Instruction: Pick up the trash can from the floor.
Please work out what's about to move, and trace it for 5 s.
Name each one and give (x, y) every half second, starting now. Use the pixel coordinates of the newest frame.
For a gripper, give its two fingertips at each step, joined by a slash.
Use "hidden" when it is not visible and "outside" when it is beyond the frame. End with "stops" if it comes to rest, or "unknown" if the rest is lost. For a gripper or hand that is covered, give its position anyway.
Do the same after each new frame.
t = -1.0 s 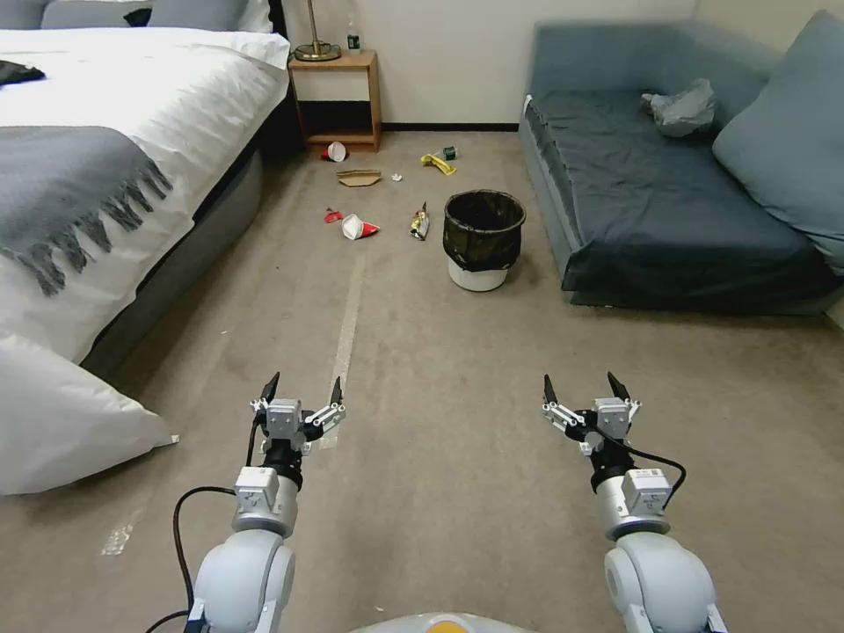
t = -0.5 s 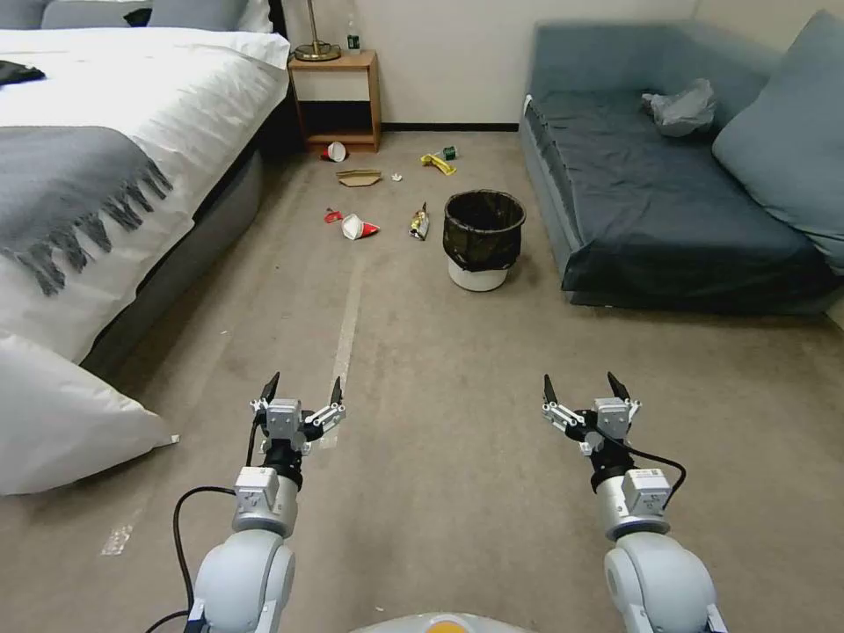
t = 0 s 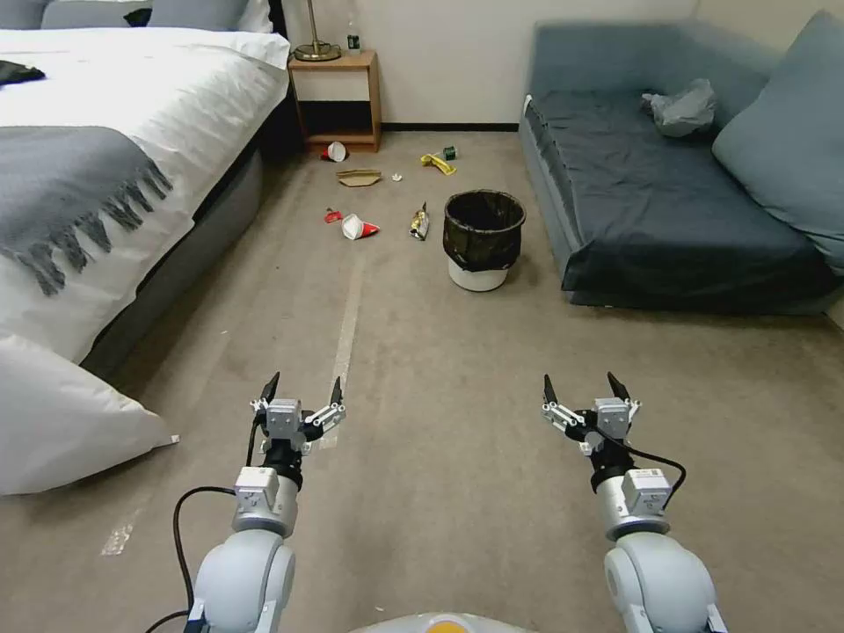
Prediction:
white trash can with black liner: (483, 239) (483, 239) (483, 239) (483, 239) (483, 239) (457, 238) (415, 243) (370, 249) (331, 262) (319, 300) (306, 347)
robot's left gripper: (280, 371)/(340, 374) (280, 371)/(340, 374) (280, 371)/(340, 374) (247, 367)/(310, 353) (250, 370)/(312, 356) stops
robot's right gripper: (609, 372)/(548, 374) (609, 372)/(548, 374) (609, 372)/(548, 374) (526, 379)/(464, 396) (528, 364)/(466, 379) stops

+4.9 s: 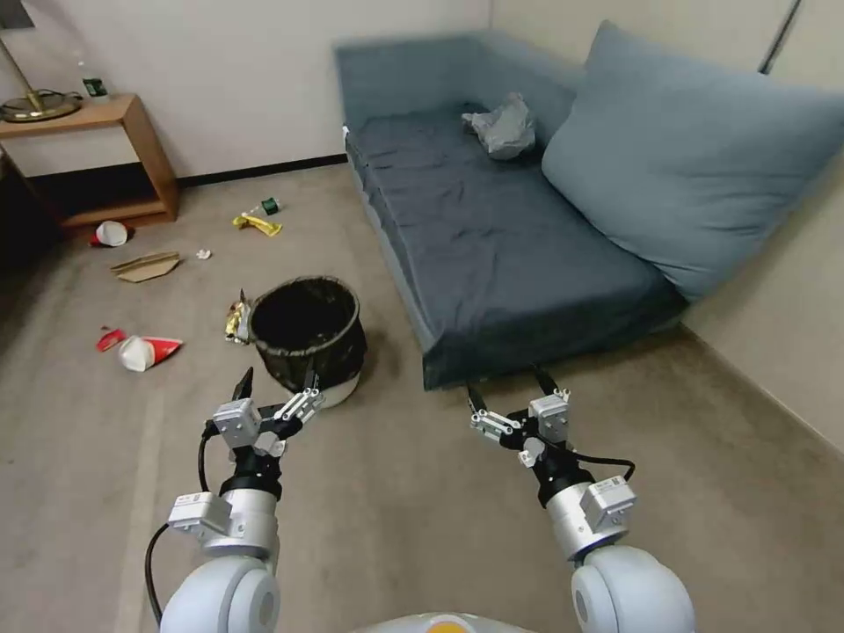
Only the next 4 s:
white trash can with black liner: (309, 339) (295, 377) (296, 376) (296, 375) (298, 374) (301, 373) (303, 372) (304, 375) (293, 362)
robot's left gripper: (253, 367)/(315, 353) (251, 366)/(313, 352) (229, 341)/(284, 320) (220, 341)/(271, 315) (233, 367)/(280, 340) (226, 382)/(272, 355) (249, 383)/(272, 369) (254, 378)/(256, 377) (227, 358)/(230, 357)
robot's right gripper: (532, 362)/(470, 377) (532, 362)/(470, 377) (532, 362)/(470, 377) (536, 358)/(474, 373) (542, 355)/(480, 370) (545, 353)/(482, 367) (549, 349)/(486, 362) stops

